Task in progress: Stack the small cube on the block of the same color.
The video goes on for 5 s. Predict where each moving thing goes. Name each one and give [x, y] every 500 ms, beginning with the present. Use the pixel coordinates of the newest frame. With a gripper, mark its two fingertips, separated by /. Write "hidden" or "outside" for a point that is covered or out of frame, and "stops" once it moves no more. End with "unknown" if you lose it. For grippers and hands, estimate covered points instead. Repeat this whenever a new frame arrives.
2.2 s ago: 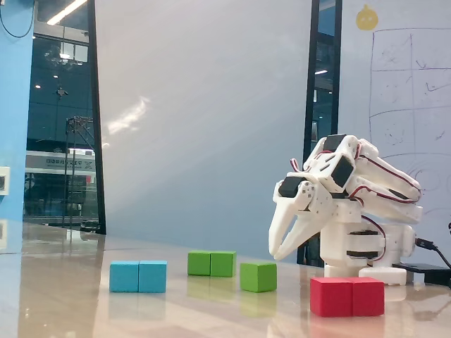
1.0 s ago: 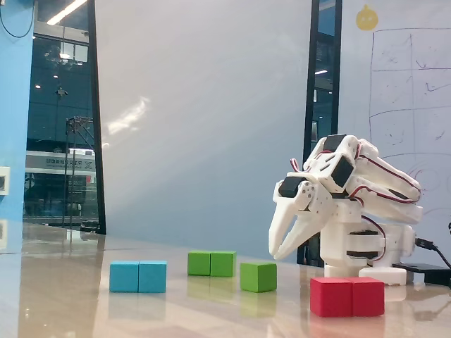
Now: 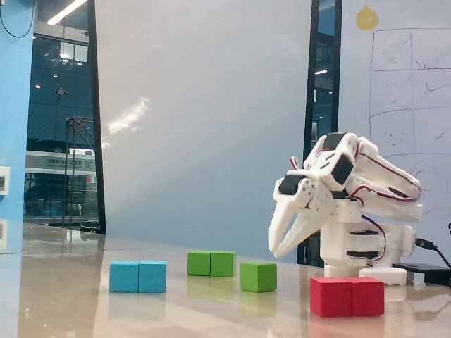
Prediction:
small green cube: [258, 277] [258, 277] [258, 277] [258, 277] [258, 277] [258, 277] [258, 277] [256, 277] [230, 255] [196, 215] [192, 211]
gripper: [276, 255]/[276, 255] [268, 213]/[268, 213] [262, 234]/[262, 234] [267, 248]/[267, 248] [268, 252]/[243, 250] [275, 263]/[243, 267] [281, 271]/[250, 279] [266, 275]/[247, 277] [250, 264]/[230, 263] [202, 215]/[182, 207] [200, 211]/[183, 204]

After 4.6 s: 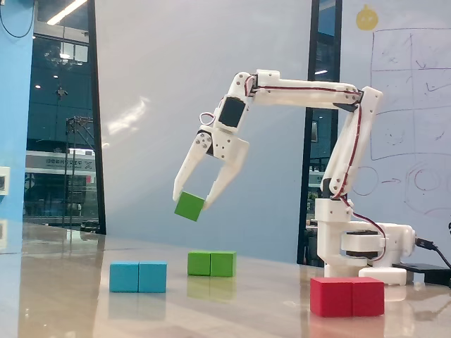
small green cube: [190, 206] [192, 212] [211, 227] [214, 236] [215, 240] stops
gripper: [198, 209]/[179, 201] [201, 215]/[183, 209] [220, 228]/[201, 226] [224, 237]/[205, 236] [224, 240]/[203, 239] [226, 240]/[198, 239] [227, 241]/[198, 241] [239, 243]/[208, 245] [252, 250]/[245, 248] [265, 252]/[265, 252] [275, 259]/[275, 259]

